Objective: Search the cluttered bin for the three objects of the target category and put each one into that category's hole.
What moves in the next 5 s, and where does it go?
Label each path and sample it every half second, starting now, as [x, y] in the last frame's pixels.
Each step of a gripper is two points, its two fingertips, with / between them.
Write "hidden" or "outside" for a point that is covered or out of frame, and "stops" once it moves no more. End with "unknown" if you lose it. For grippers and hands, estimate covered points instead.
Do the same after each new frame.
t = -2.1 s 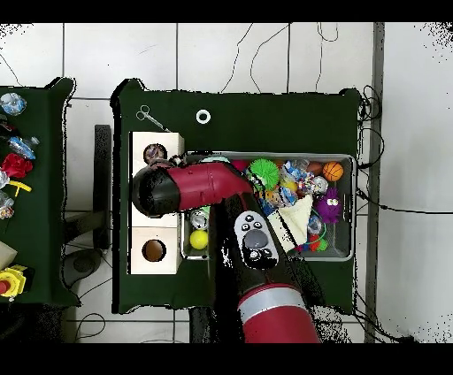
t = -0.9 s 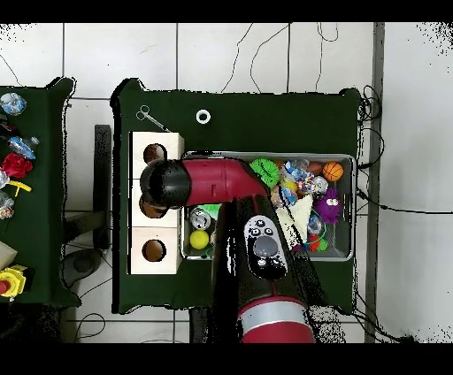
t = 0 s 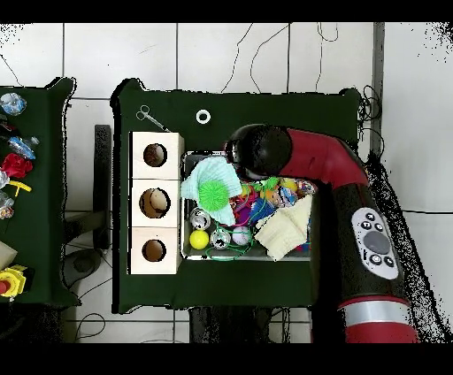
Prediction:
gripper: [247, 150]/[263, 149] [275, 153]/[289, 150] [298, 160]/[311, 154] [309, 162]/[322, 155] [312, 164]/[325, 157] [311, 172]/[323, 165] [309, 182]/[320, 175] [307, 191]/[318, 184] [311, 189]/[312, 189] [313, 189]/[313, 189] [312, 181]/[312, 181]

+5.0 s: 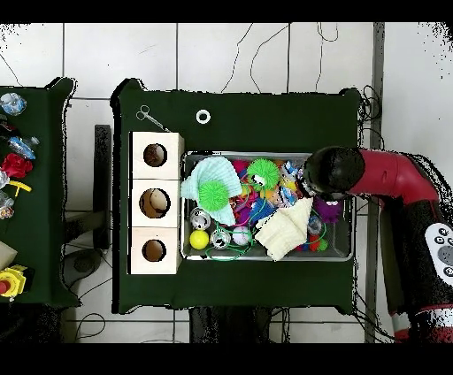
gripper: [312, 183]/[312, 183] [305, 167]/[305, 167] [260, 150]/[260, 150] [195, 153]/[195, 153] [167, 145]/[167, 145] [181, 146]/[181, 146] [188, 150]/[188, 150] [181, 151]/[181, 151] [173, 158]/[173, 158] [168, 167]/[168, 167] [158, 169]/[158, 169]

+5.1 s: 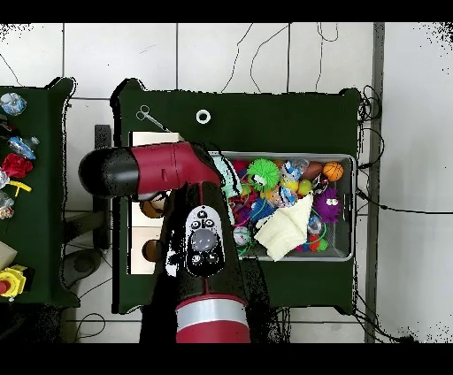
white multicolored candy wrapper: hidden hidden [156, 144] [157, 145] hidden hidden hidden hidden hidden [154, 158] [154, 158]
gripper: [156, 167]/[156, 167] [156, 154]/[156, 154] [157, 153]/[164, 151] [153, 154]/[166, 150] [154, 157]/[166, 152] [154, 161]/[166, 157] [168, 154]/[168, 154] [173, 144]/[173, 144] [209, 135]/[209, 135] [267, 138]/[267, 138] [276, 143]/[276, 143]

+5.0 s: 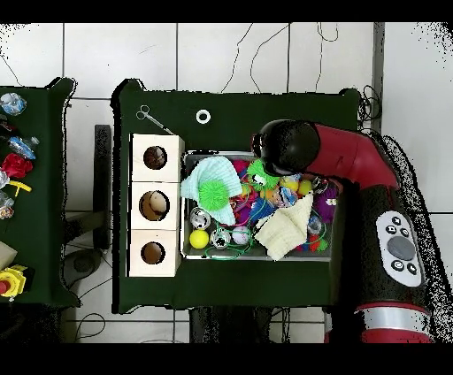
gripper: [276, 143]/[276, 143] [262, 137]/[262, 137] [255, 134]/[255, 134] [251, 132]/[251, 132] [255, 137]/[255, 137] [283, 153]/[283, 153] [294, 156]/[309, 153] [291, 171]/[306, 168] [283, 188]/[298, 184] [288, 199]/[302, 194] [284, 213]/[297, 208]

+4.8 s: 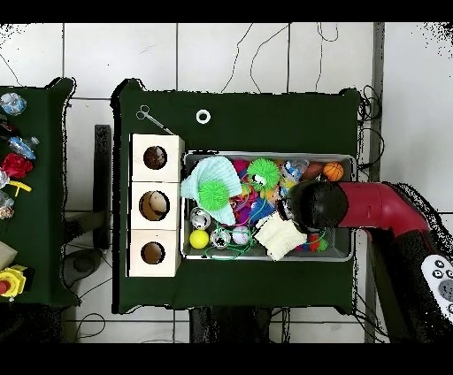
pale yellow cloth: [282, 231] [282, 231] [281, 230] [281, 230] [279, 225] [272, 210] [261, 190] [260, 182] stops
gripper: [287, 207]/[301, 201] [279, 216]/[291, 210] [271, 223]/[282, 217] [277, 217]/[278, 216] [283, 209]/[283, 209] [273, 196]/[273, 196] [263, 178]/[263, 178] [268, 178]/[268, 178] [279, 185]/[294, 180] [283, 184]/[297, 180] [300, 197]/[314, 192]

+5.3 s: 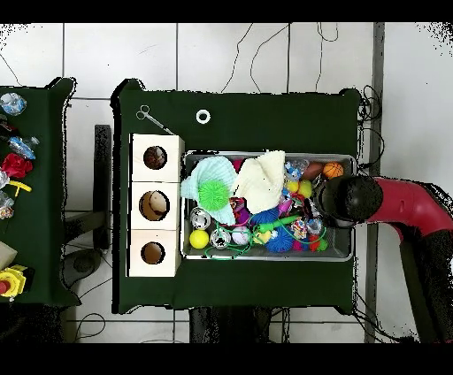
gripper: [310, 207]/[323, 203] [307, 214]/[319, 208] [298, 216]/[310, 210] [299, 226]/[310, 220] [293, 231]/[304, 225] [293, 230]/[293, 230] [298, 226]/[298, 226] [301, 212]/[301, 212] [284, 195]/[284, 195] [234, 180]/[235, 180] [182, 159]/[182, 159]

